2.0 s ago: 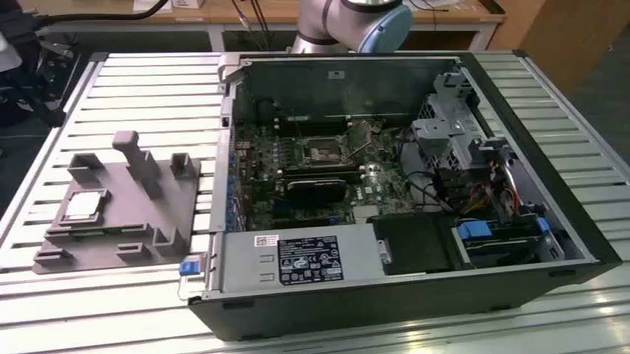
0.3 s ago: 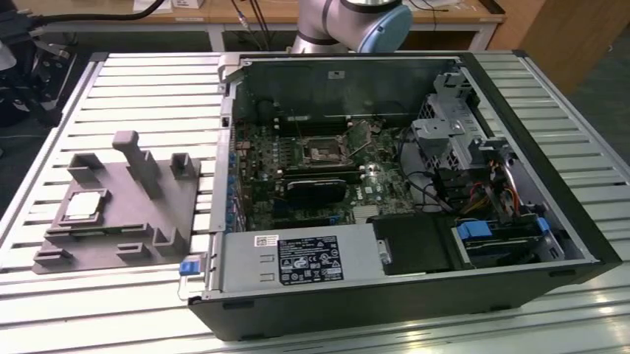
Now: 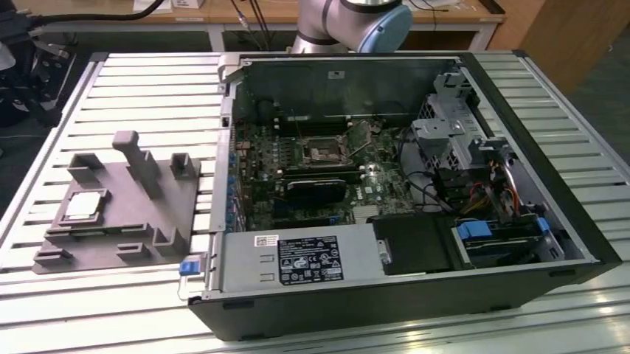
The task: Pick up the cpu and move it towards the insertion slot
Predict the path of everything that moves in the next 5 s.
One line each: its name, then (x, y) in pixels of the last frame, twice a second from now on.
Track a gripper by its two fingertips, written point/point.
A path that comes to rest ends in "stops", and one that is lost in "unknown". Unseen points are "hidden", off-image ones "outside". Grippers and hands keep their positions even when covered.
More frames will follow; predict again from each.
gripper: (54, 123)/(54, 123) (53, 123)/(52, 123) (51, 123)/(50, 123) (49, 123)/(48, 123) (44, 123)/(44, 123) (39, 124)/(38, 124) (29, 124)/(28, 124) (22, 126)/(22, 126) (22, 127)/(21, 127) (24, 129)/(23, 129) (30, 133)/(21, 133)

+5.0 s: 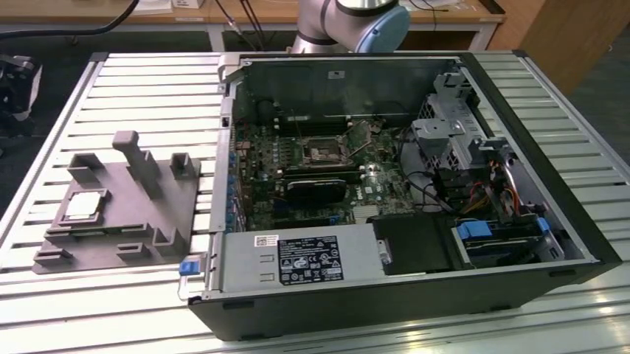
gripper: (30, 133)/(21, 133) (40, 135)/(12, 136) (49, 138)/(7, 140) (56, 141)/(4, 144) (59, 146)/(7, 149) (61, 150)/(11, 153) (64, 154)/(14, 158) (67, 158)/(17, 161) (69, 161)/(20, 164) (71, 164)/(22, 167) (73, 166)/(25, 169)

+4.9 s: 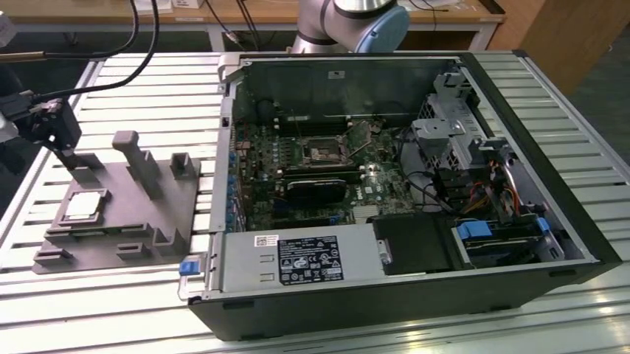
gripper: (72, 165)/(24, 169) (74, 168)/(26, 171) (75, 170)/(28, 173) (76, 171)/(29, 174) (76, 171)/(30, 175) (77, 173)/(31, 176) (78, 174)/(32, 177) (80, 177)/(34, 180) (82, 180)/(37, 183) (84, 182)/(39, 185) (86, 184)/(41, 188)

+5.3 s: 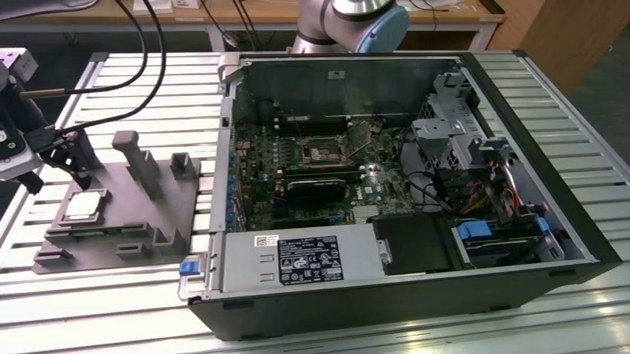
gripper: (87, 185)/(42, 189) (88, 187)/(44, 191) (89, 189)/(46, 193) (91, 191)/(47, 194) (92, 193)/(49, 197) (94, 196)/(51, 200) (96, 197)/(54, 200) (98, 199)/(57, 202) (100, 201)/(59, 204) (101, 203)/(61, 206) (102, 204)/(63, 208)

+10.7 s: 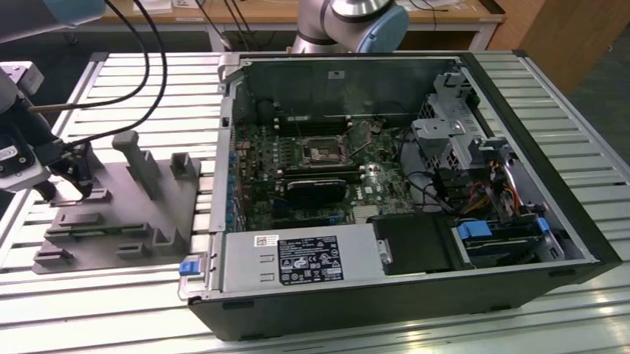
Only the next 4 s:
silver square CPU: (68, 192) (65, 190) (62, 187) (59, 184) (56, 181) (53, 178) (51, 175) (47, 172) (44, 169)
gripper: (87, 193)/(56, 195) (85, 190)/(53, 193) (83, 187)/(51, 190) (80, 185)/(48, 187) (78, 182)/(45, 184) (75, 179)/(42, 181) (72, 175)/(38, 178) (69, 172)/(35, 175) (66, 169)/(32, 171)

